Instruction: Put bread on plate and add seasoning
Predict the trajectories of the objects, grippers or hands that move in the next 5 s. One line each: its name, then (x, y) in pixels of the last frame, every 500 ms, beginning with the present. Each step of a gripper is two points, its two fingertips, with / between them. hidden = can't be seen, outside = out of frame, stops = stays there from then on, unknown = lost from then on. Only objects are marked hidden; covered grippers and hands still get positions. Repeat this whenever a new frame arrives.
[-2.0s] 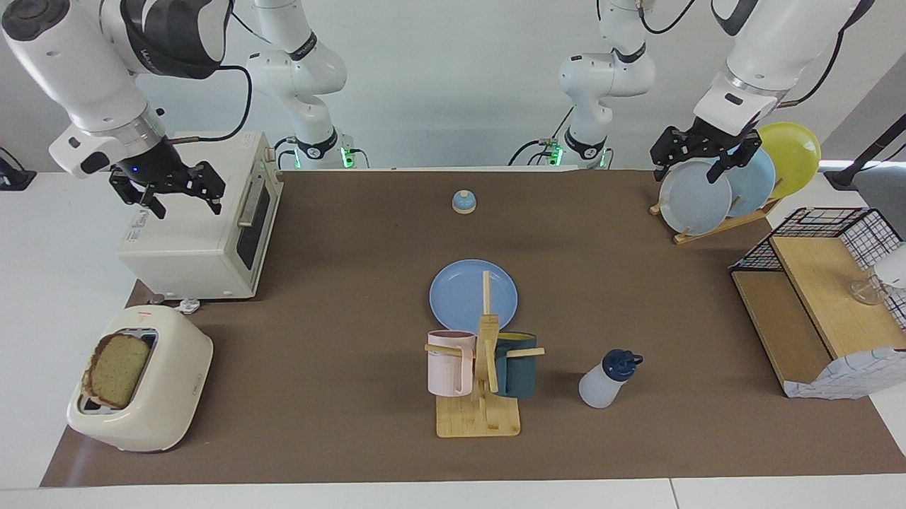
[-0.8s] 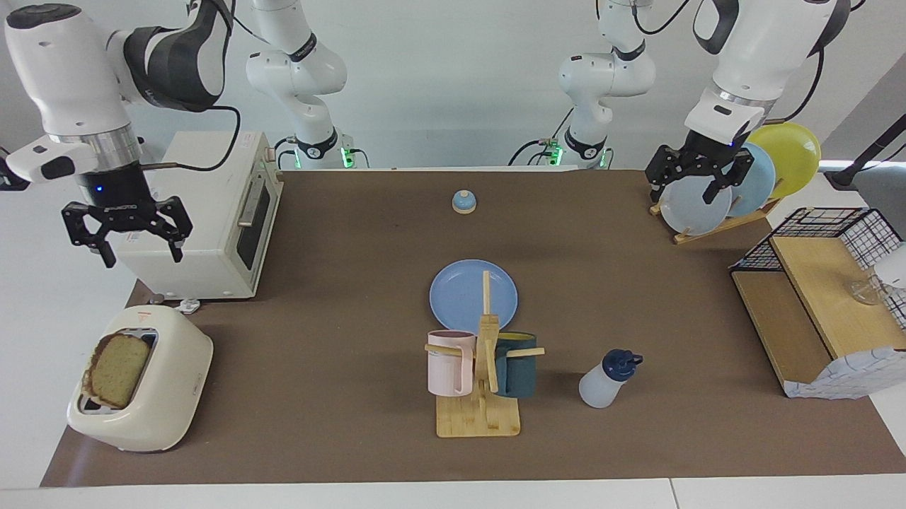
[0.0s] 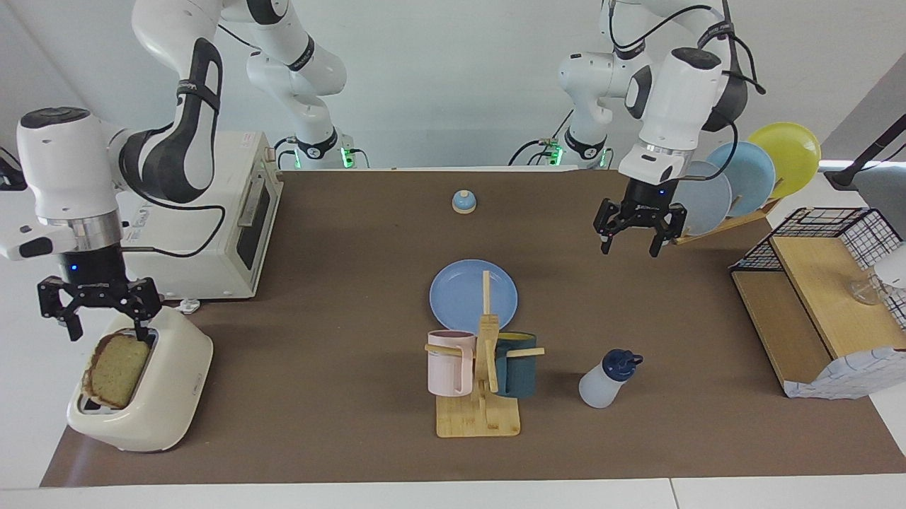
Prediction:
slice of bread: (118, 370) (118, 370) (140, 352) (207, 297) (297, 272) (385, 258) (465, 264) (497, 277) stops
robot's left gripper: (607, 253)/(652, 256) (582, 286)/(623, 290) (569, 309)/(609, 313) (575, 335)/(614, 337) (567, 353)/(607, 351) (582, 365)/(623, 362) (579, 374)/(620, 371) (585, 382)/(627, 378) (590, 386)/(632, 381) (589, 387)/(628, 382) (597, 391)/(622, 388)
robot's right gripper: (79, 340)/(140, 340) (85, 362)/(129, 361) (99, 362)/(107, 361) (179, 290)/(185, 289) (293, 257)/(298, 256) (376, 245)/(381, 245) (462, 253)/(466, 252) (491, 267)/(495, 267) (497, 274)/(500, 273) (496, 275)/(499, 274) (489, 275)/(493, 274)

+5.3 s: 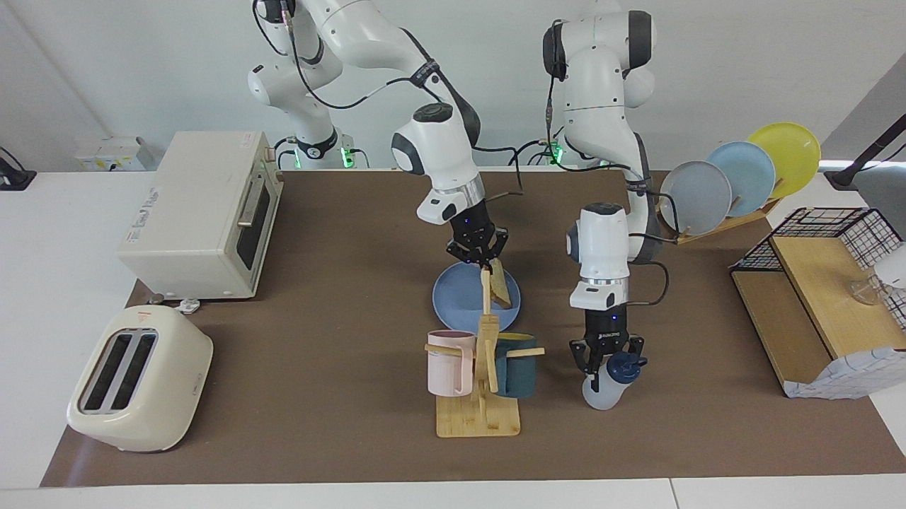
slice of bread: (498, 281) (488, 283) (475, 291) stops
seasoning bottle with blue cap: (612, 382) (621, 380) (631, 364) (626, 320) (600, 267) (568, 216) (545, 185) (535, 170) stops
robot's left gripper: (599, 391)/(620, 388) (610, 392)/(631, 389) (618, 372)/(640, 371) (612, 330)/(635, 335) (596, 260)/(617, 272) (562, 212)/(575, 228) (539, 181)/(545, 198) (528, 168)/(533, 185) stops
robot's right gripper: (487, 275)/(490, 274) (469, 280)/(491, 276) (435, 285)/(477, 279) (393, 272)/(440, 270) (331, 240)/(380, 242) (225, 193)/(277, 194) (220, 179)/(271, 180) (205, 183)/(257, 184) (204, 185)/(256, 184) (292, 169)/(336, 165) (449, 132)/(494, 123)

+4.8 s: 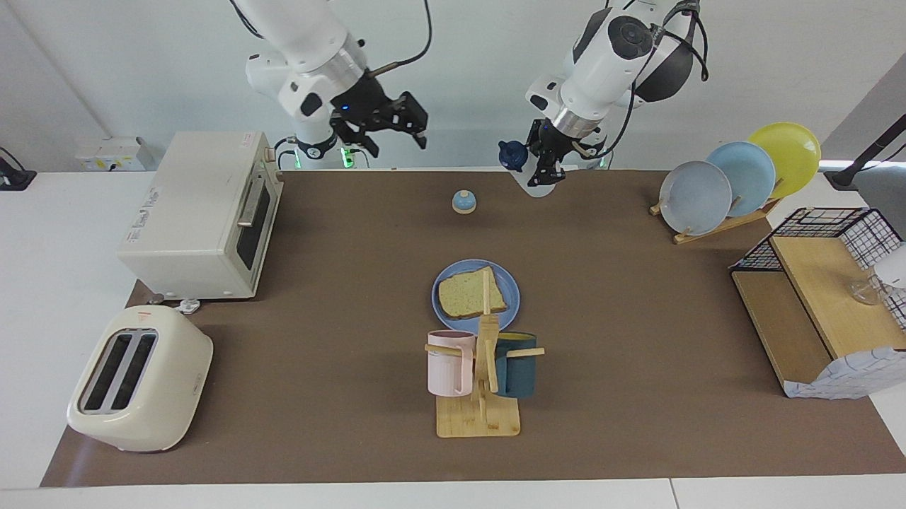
seasoning bottle with blue cap: (528, 168) (528, 168) (528, 168) (528, 168) (527, 170) (526, 170) (525, 170) (525, 169) (533, 179) (549, 203) (552, 251)
robot's left gripper: (528, 168)/(533, 185) (528, 168)/(533, 185) (528, 169)/(533, 185) (527, 169)/(533, 186) (527, 170)/(532, 187) (527, 171)/(532, 187) (526, 172)/(532, 188) (525, 169)/(530, 185) (535, 175)/(541, 191) (551, 201)/(559, 215) (556, 248)/(564, 262)
robot's right gripper: (377, 154)/(421, 146) (479, 126)/(511, 118) (496, 138)/(511, 134) (494, 145)/(510, 141) (493, 149)/(507, 145) (499, 148)/(504, 147) (493, 153)/(496, 152) (470, 163)/(481, 161) (267, 209)/(317, 206) (209, 191)/(260, 192) (195, 182)/(246, 184)

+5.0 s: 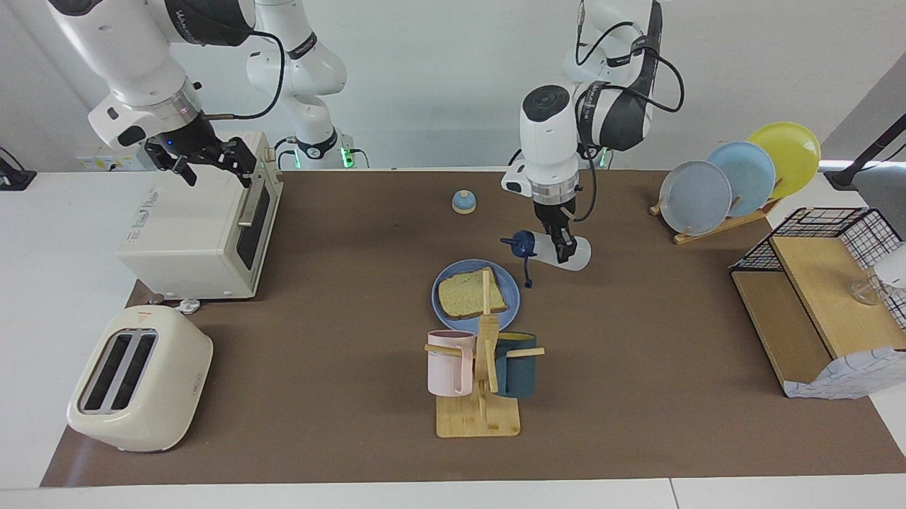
seasoning bottle with blue cap: (552, 250) (551, 256) (547, 265) (554, 262) (560, 267) (564, 278) (554, 277) (545, 274) (557, 280) (553, 282) (532, 272)
robot's left gripper: (556, 247)/(564, 260) (560, 253)/(566, 266) (555, 262)/(560, 275) (565, 259)/(569, 272) (572, 259)/(576, 273) (575, 274)/(577, 287) (574, 275)/(574, 288) (539, 262)/(537, 274) (567, 276)/(567, 288) (564, 279)/(563, 291) (542, 269)/(540, 281)
robot's right gripper: (196, 183)/(246, 185) (182, 188)/(233, 190) stops

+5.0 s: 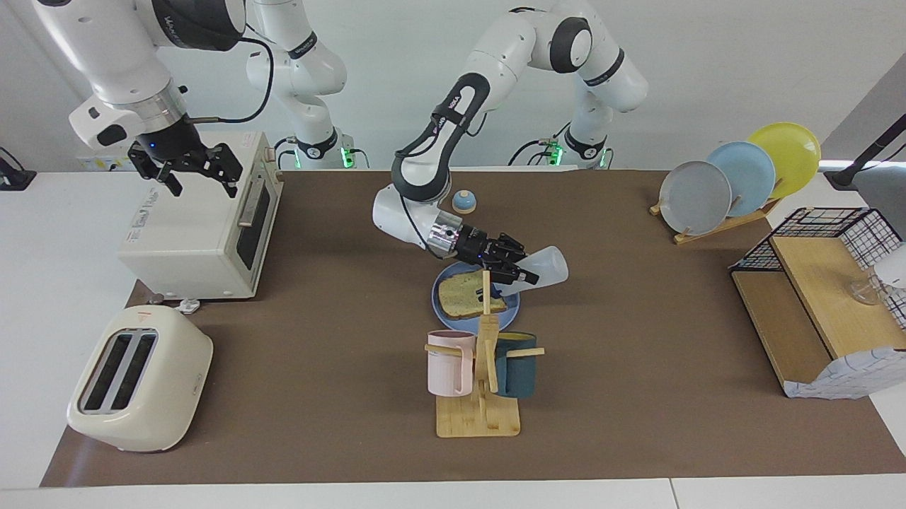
seasoning bottle with blue cap: (531, 271) (560, 285) (577, 283) (594, 275) (640, 261) (677, 260) (677, 273) (657, 287) (633, 317) (629, 336) (624, 355)
robot's left gripper: (541, 269)/(539, 281) (570, 281)/(570, 293) (590, 285)/(593, 298) (600, 269)/(607, 281) (646, 256)/(662, 268) (675, 256)/(697, 267) (669, 273)/(694, 280) (646, 294)/(669, 297) (619, 328)/(641, 330) (618, 345)/(640, 346) (612, 366)/(635, 367)

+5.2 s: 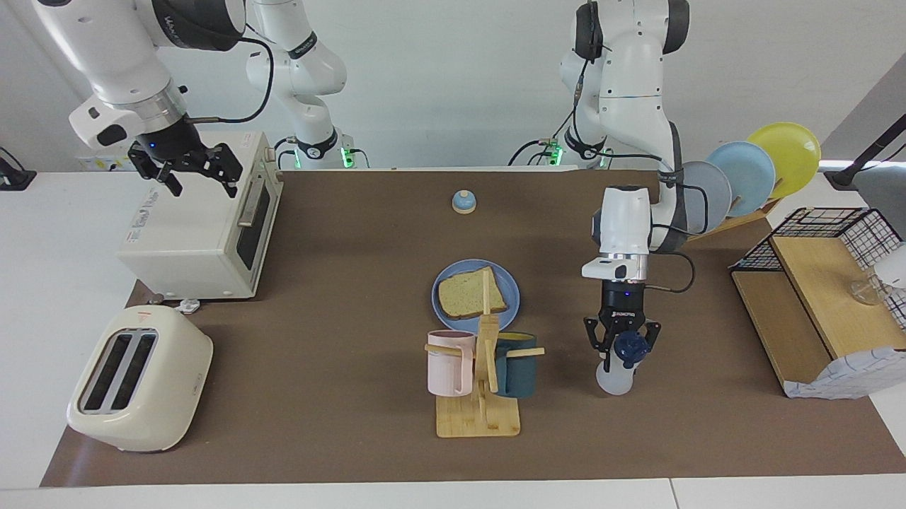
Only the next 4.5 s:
robot's left gripper: (611, 372)/(633, 373) (606, 375)/(627, 376) (603, 379)/(623, 381) (597, 379)/(618, 381) (595, 378)/(618, 381) (585, 370)/(628, 375) (585, 338)/(627, 343) (545, 295)/(585, 304) (517, 265)/(556, 275) (520, 233)/(563, 238)

